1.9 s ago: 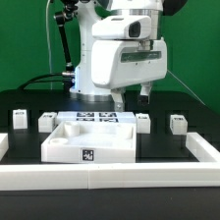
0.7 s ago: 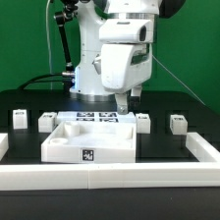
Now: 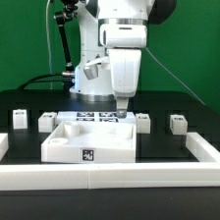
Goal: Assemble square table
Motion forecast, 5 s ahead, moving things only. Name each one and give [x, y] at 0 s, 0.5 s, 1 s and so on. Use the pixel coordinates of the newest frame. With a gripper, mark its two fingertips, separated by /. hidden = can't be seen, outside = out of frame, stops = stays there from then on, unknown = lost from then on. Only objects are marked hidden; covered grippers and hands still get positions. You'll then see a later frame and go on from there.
white square tabletop: [91, 141] [91, 141] [91, 141] [91, 141] [91, 141] [90, 142] [90, 142] [108, 144] [123, 146] [137, 148] [150, 150]
gripper: [121, 117]/[118, 110] [109, 122]/[110, 114] [109, 124]/[111, 116] [104, 137]/[107, 126] [104, 138]/[107, 129] [105, 134]/[106, 132] [106, 134]/[106, 133] [111, 133]/[110, 133] [113, 133]/[112, 133] [134, 136]/[133, 135] [154, 141]/[154, 140]

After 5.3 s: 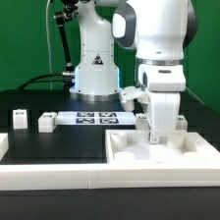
gripper: [154, 142]/[154, 141] [155, 146]/[151, 137] [157, 131]/[157, 121] [158, 129]/[159, 120] [158, 124]/[173, 118] [156, 124]/[181, 119] [166, 122]/[196, 120] [170, 122]/[201, 120] [172, 122]/[201, 120] [166, 121]/[195, 120] [166, 123]/[196, 123]

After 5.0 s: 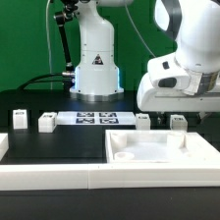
white table leg: [178, 124] [178, 124] [178, 124] hidden hidden hidden hidden [172, 106] [173, 102] [172, 104] [171, 106]
gripper: [166, 123]/[196, 123] [168, 125]/[197, 122] [167, 126]/[196, 124] [168, 130]/[197, 128] [169, 131]/[197, 130] [177, 131]/[190, 130] [177, 130]/[189, 129] [167, 111]/[181, 109] [168, 110]/[182, 108] [165, 100]/[180, 98] [164, 97]/[180, 95]

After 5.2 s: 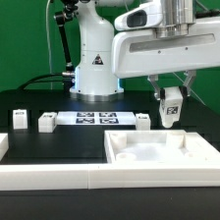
white table leg: [171, 107] [175, 109] [178, 107] [179, 111] [184, 112] [188, 113] [189, 120] [189, 123] [192, 124] [195, 126] [197, 132]
gripper: [165, 99]/[181, 97] [168, 100]/[185, 98] [172, 98]/[189, 95] [173, 99]/[190, 97] [176, 100]/[194, 98] [181, 96]/[199, 95] [179, 101]/[197, 99] [181, 104]/[199, 103] [187, 105]/[204, 104] [189, 108]/[206, 106] [192, 115]/[209, 113]

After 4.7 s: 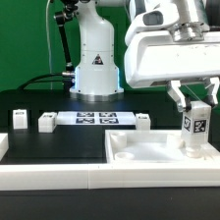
white table leg: [196, 128] [198, 135] stops
gripper: [190, 110]/[207, 109] [192, 117]/[209, 115] [193, 118]/[209, 117] [187, 120]/[215, 117] [182, 116]/[218, 113] [182, 109]/outside [185, 123]/outside [183, 121]/outside [180, 124]/[218, 116] [191, 122]/[208, 119] [189, 122]/[208, 120]

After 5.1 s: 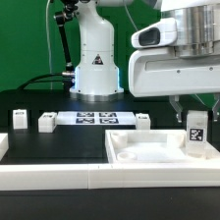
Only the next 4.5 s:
gripper: [189, 121]/[208, 120] [189, 121]/[206, 122] [194, 120]/[206, 123] [191, 119]/[218, 125] [189, 121]/outside [185, 123]/outside [185, 125]/outside [193, 126]/[213, 122] [193, 125]/[211, 123] [188, 124]/[207, 124]

